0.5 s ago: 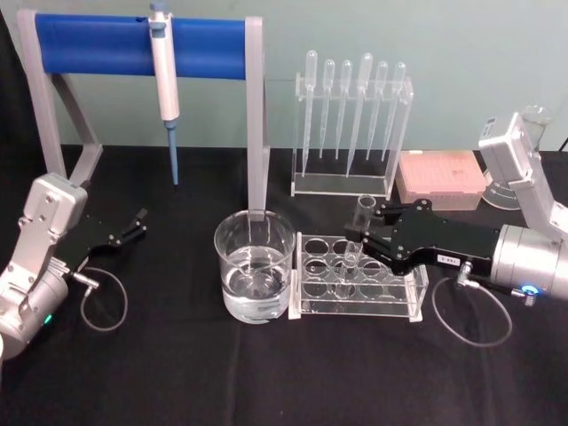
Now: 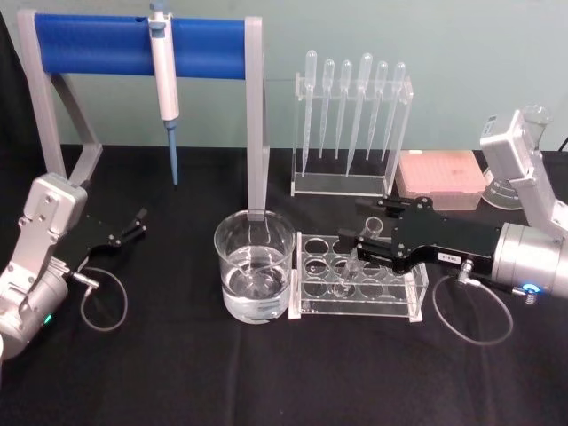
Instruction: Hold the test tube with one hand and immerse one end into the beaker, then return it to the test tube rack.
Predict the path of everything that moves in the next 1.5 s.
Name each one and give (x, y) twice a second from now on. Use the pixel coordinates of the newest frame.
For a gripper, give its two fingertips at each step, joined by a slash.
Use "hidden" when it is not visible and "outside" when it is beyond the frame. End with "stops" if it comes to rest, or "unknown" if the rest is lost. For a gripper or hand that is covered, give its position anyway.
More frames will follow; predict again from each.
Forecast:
robot's right gripper: (344, 239)/(359, 212) (387, 140)/(430, 110) (442, 153)/(497, 141) (445, 157)/(501, 145)

